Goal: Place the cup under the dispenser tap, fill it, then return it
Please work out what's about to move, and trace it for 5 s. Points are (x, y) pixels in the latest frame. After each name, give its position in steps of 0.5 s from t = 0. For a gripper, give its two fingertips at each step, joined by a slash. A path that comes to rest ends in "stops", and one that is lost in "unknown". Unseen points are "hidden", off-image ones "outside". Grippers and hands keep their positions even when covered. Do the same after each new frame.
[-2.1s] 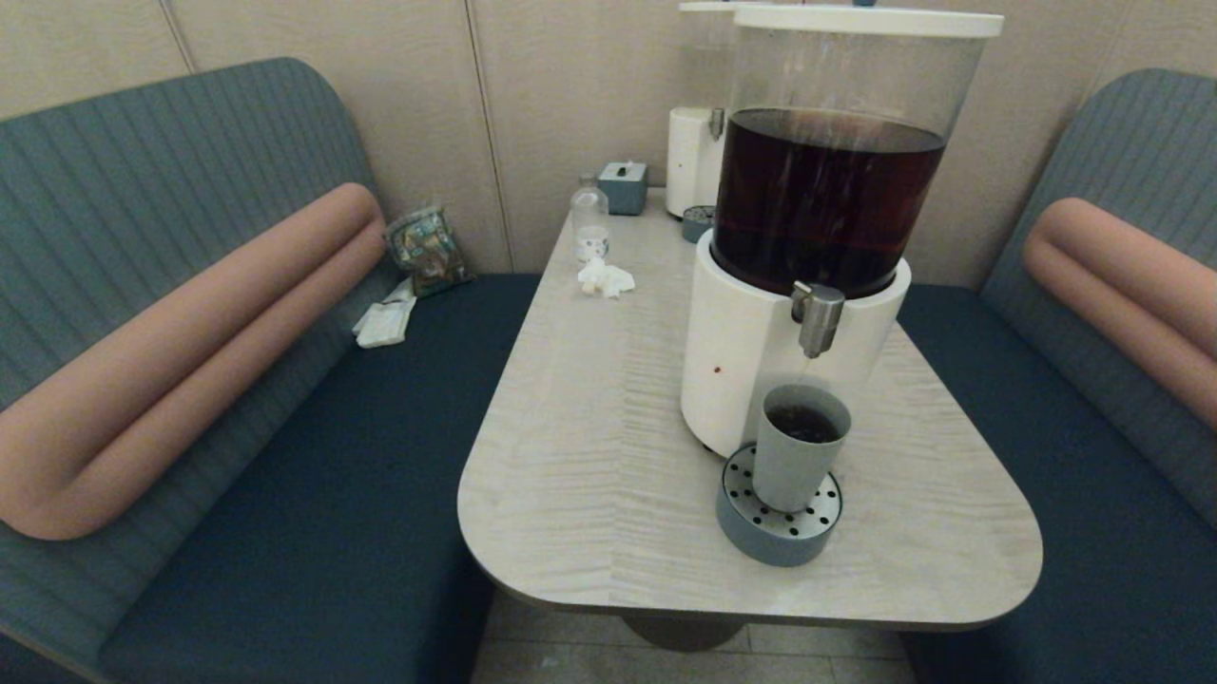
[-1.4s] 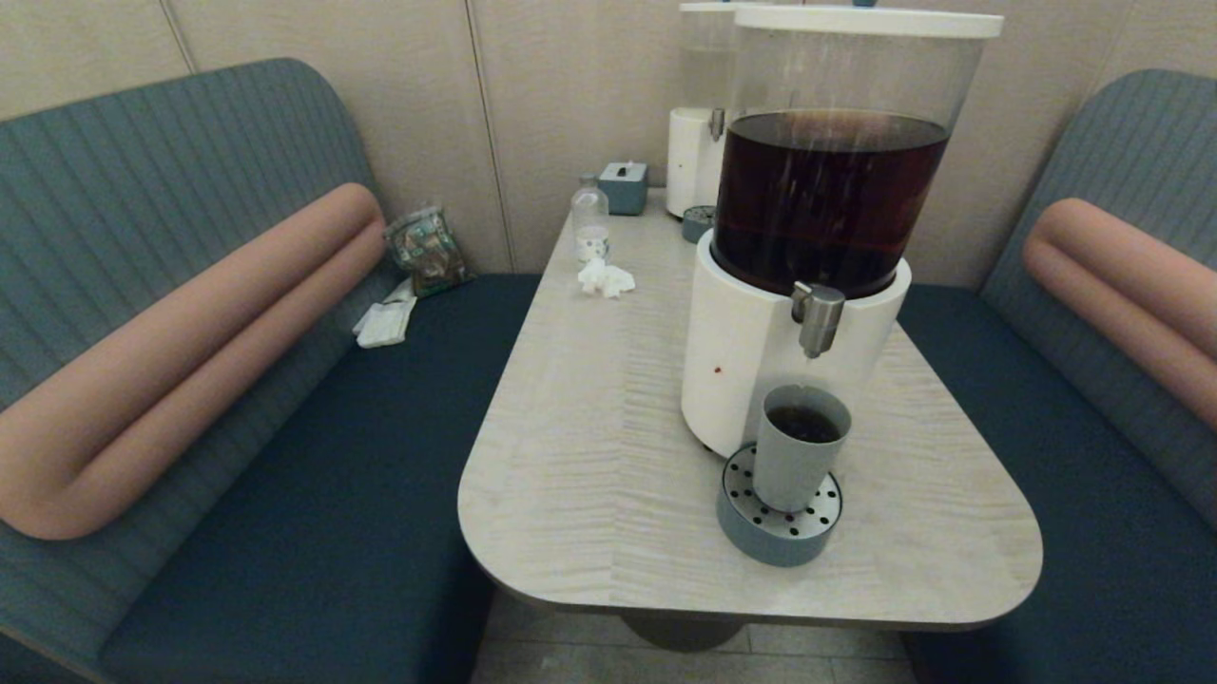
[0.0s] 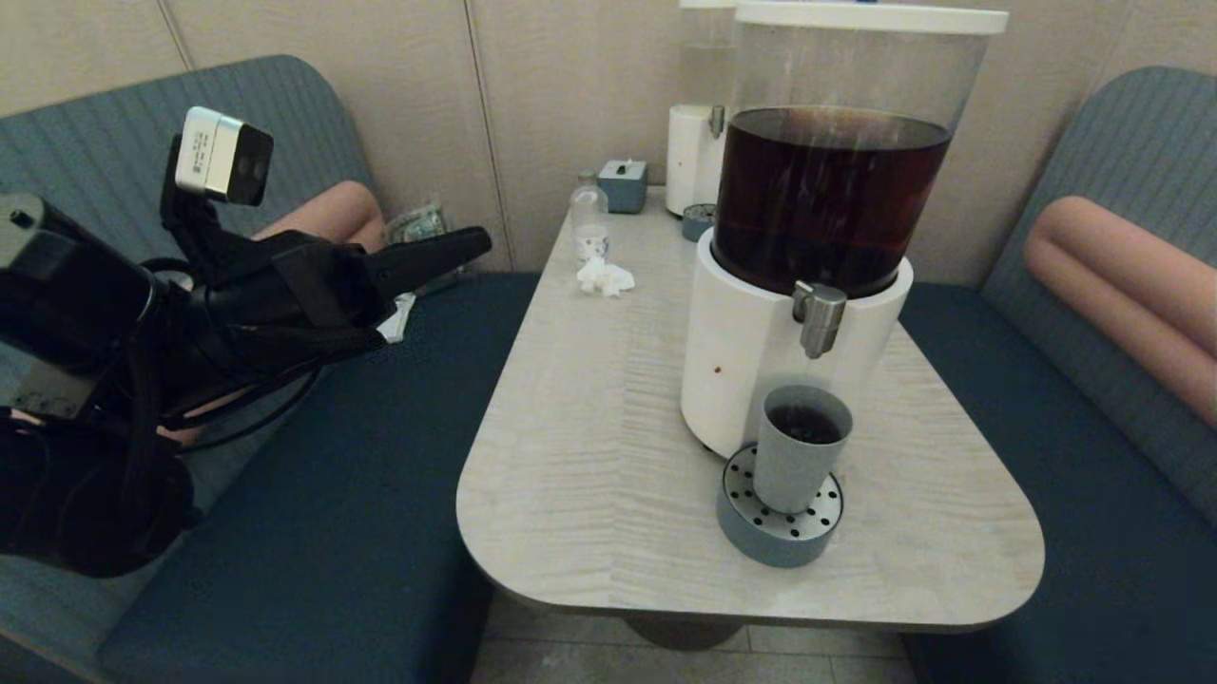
robot's left gripper: (476, 231)/(476, 231) (476, 237)/(476, 237) (489, 250)/(489, 250) (571, 288)/(572, 288) (643, 289)/(644, 290) (688, 270)/(689, 270) (728, 273)/(730, 274) (739, 276)/(740, 277) (771, 283)/(772, 284) (785, 281)/(787, 281) (787, 276)/(788, 277)

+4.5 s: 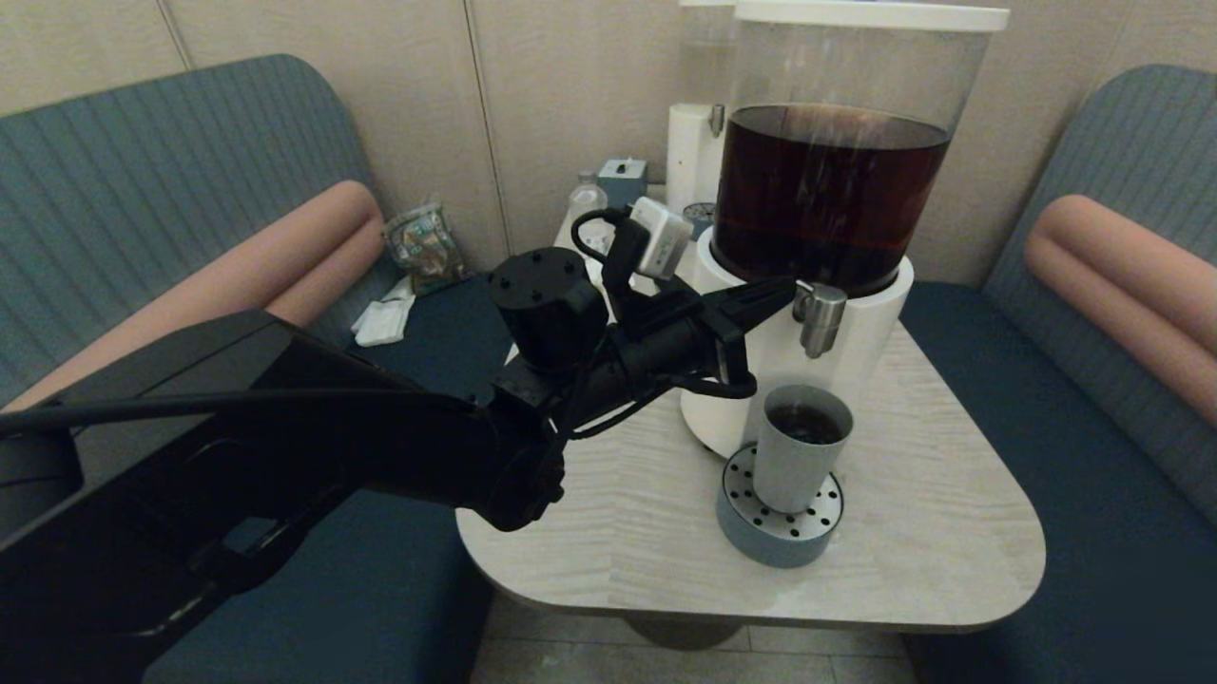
robot's left gripper: (785, 280)/(787, 281) (787, 276)/(788, 277) (789, 275)/(791, 276) (791, 275)/(793, 275) (794, 276)/(796, 277) (799, 276)/(801, 277) (810, 277)/(812, 278) (824, 278)/(826, 279) (830, 277)/(832, 278) (836, 277)/(838, 278) (830, 287)/(832, 288)

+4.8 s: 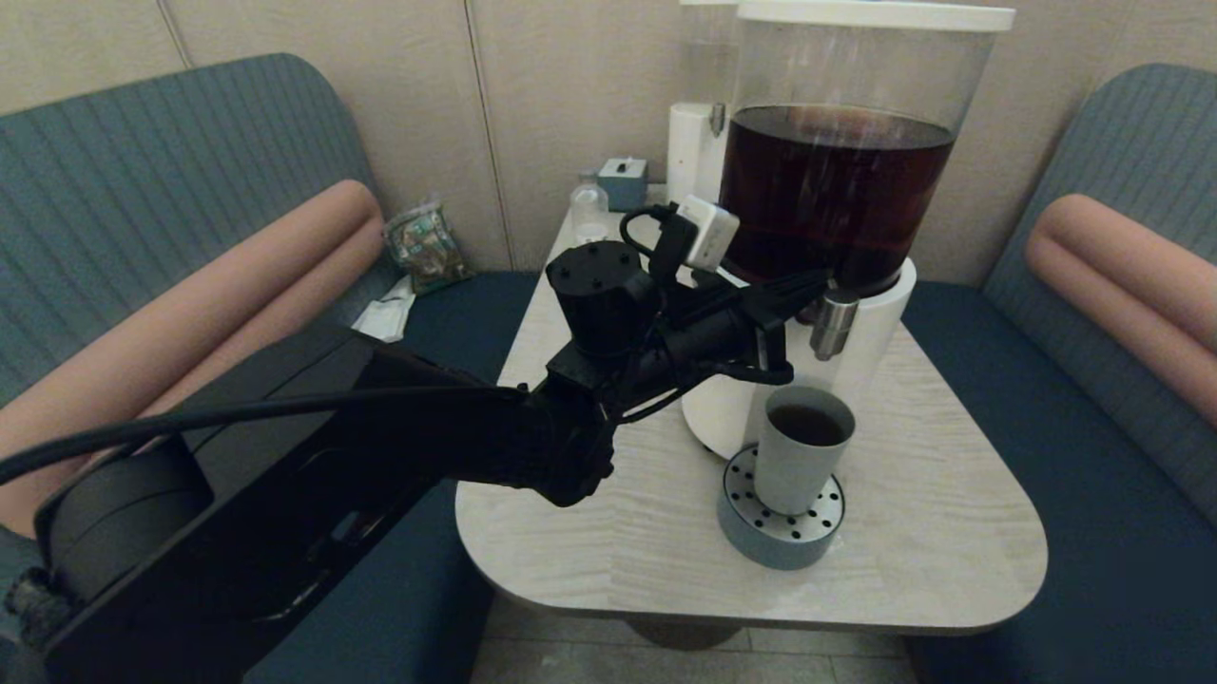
robot's left gripper: (834, 279)/(835, 280) (813, 283)/(815, 284) (768, 293)/(770, 294) (684, 404)/(685, 406) (560, 532)/(561, 534) (431, 647)/(431, 651) (459, 559)/(459, 562) (541, 532)/(542, 535) (574, 495)/(575, 498) (572, 457)/(600, 523) (608, 429)/(649, 523)

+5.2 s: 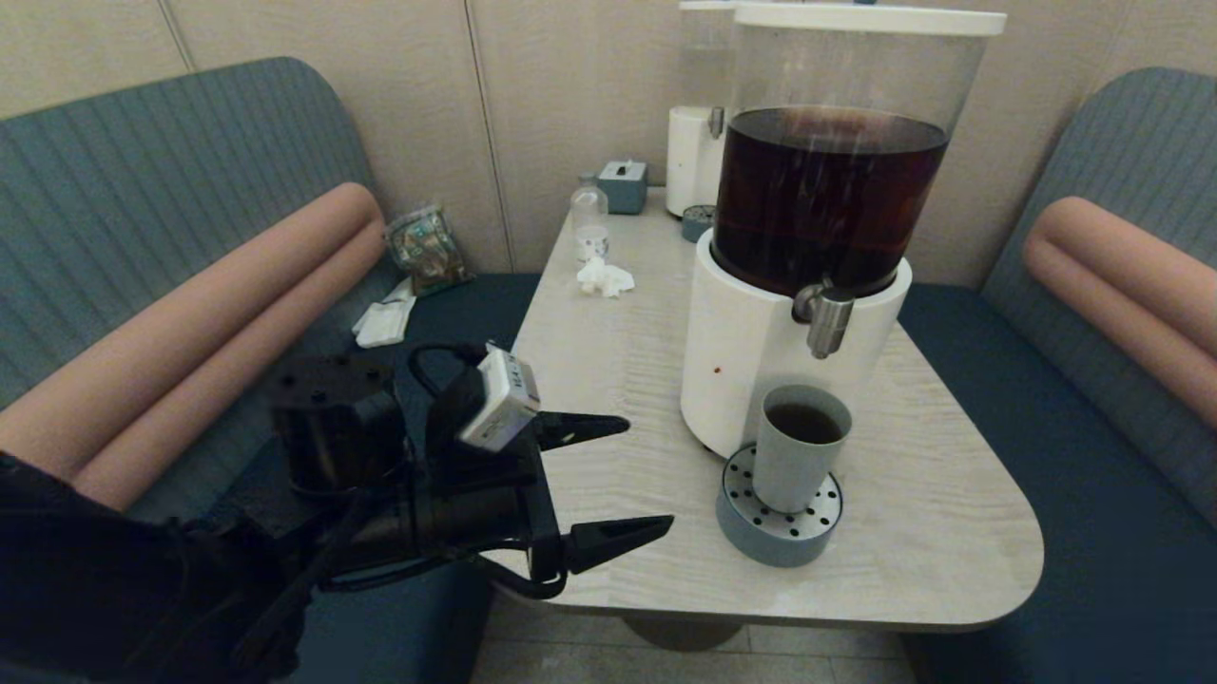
robot's left gripper: (627, 422)/(670, 516) (674, 412)/(720, 503) (714, 411)/(763, 502) (737, 411)/(790, 498) (745, 401)/(798, 485) (748, 399)/(802, 479) (754, 397)/(809, 476) (766, 400)/(823, 479) (770, 394)/(829, 472) stops

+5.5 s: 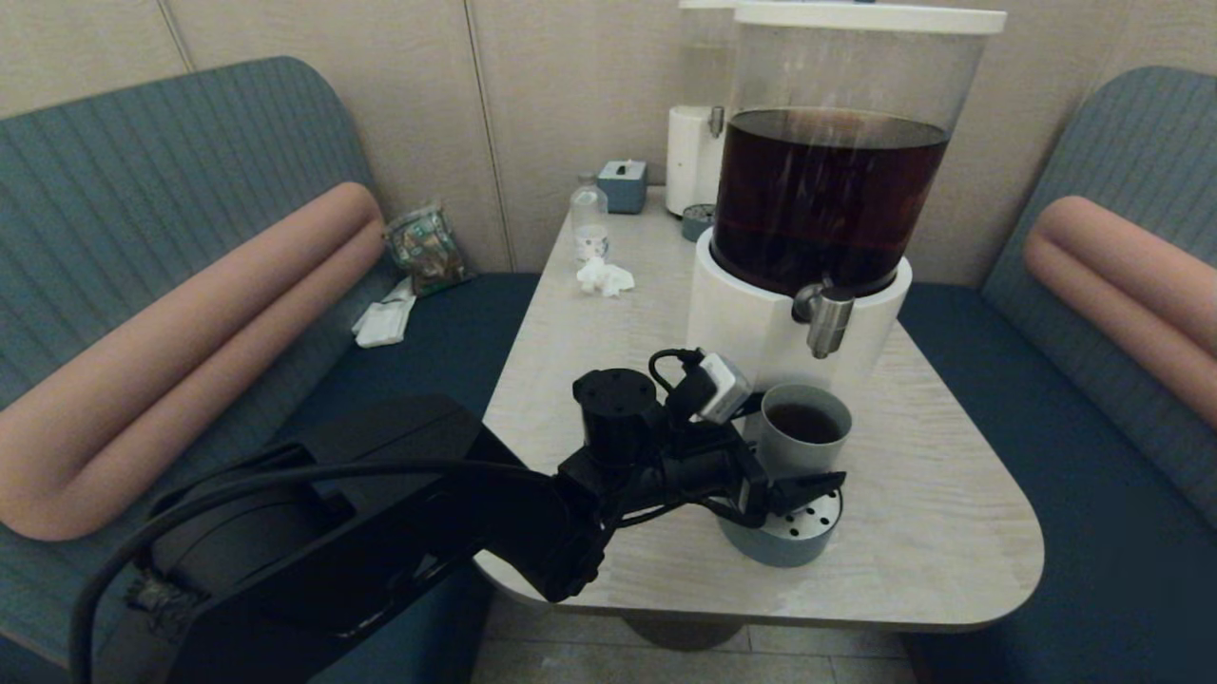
gray cup: (799, 447) (795, 439) (794, 439) (789, 437) (774, 440) (748, 433) (695, 406) (655, 382) (597, 363) (563, 356) (556, 363)
robot's left gripper: (775, 393)/(837, 466) (784, 403)/(825, 450) (789, 405)/(827, 449) (785, 402)/(823, 445) (772, 405)/(810, 447) (744, 396)/(782, 437) (691, 374)/(727, 411) (651, 351)/(687, 383) (594, 334)/(627, 360) (557, 330)/(588, 350) (544, 343)/(574, 361)

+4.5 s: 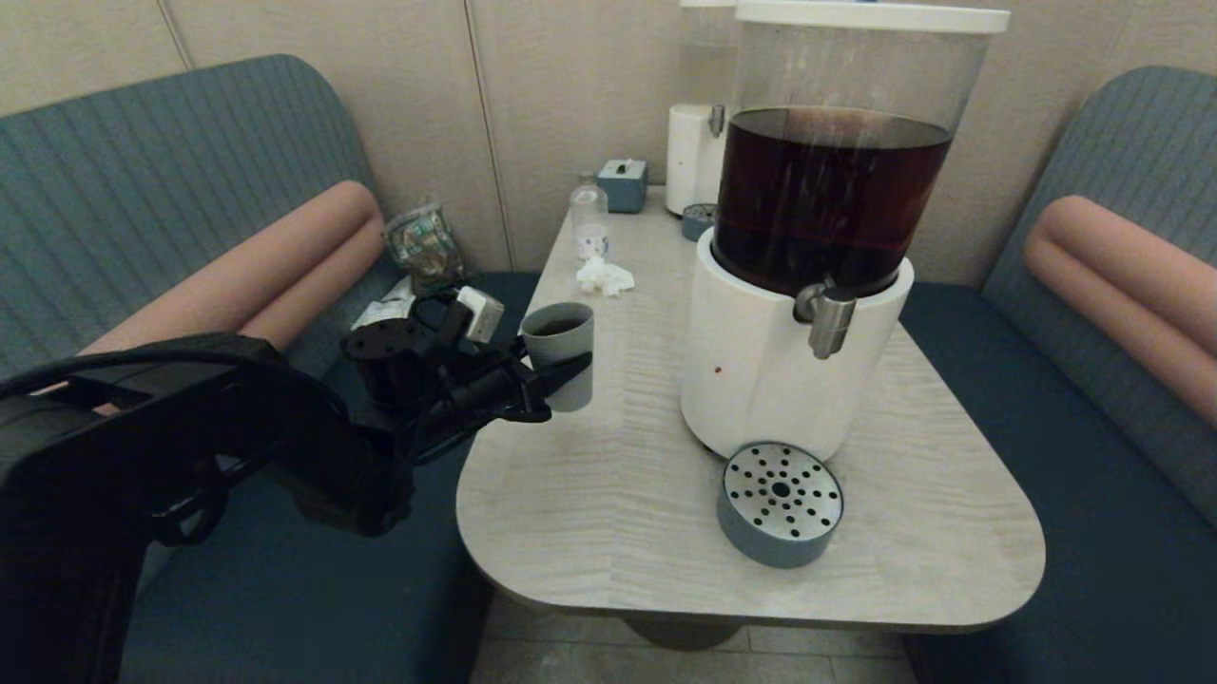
gray cup: (561, 355) (555, 364) (550, 373) stops
robot's left gripper: (556, 330)/(587, 350) (544, 345)/(573, 362) (541, 351)/(570, 369) (534, 349)/(577, 374) (524, 370)/(572, 398) (498, 374)/(549, 402) (464, 407)/(519, 442) (370, 394)/(413, 424) (80, 314)/(82, 314) outside outside

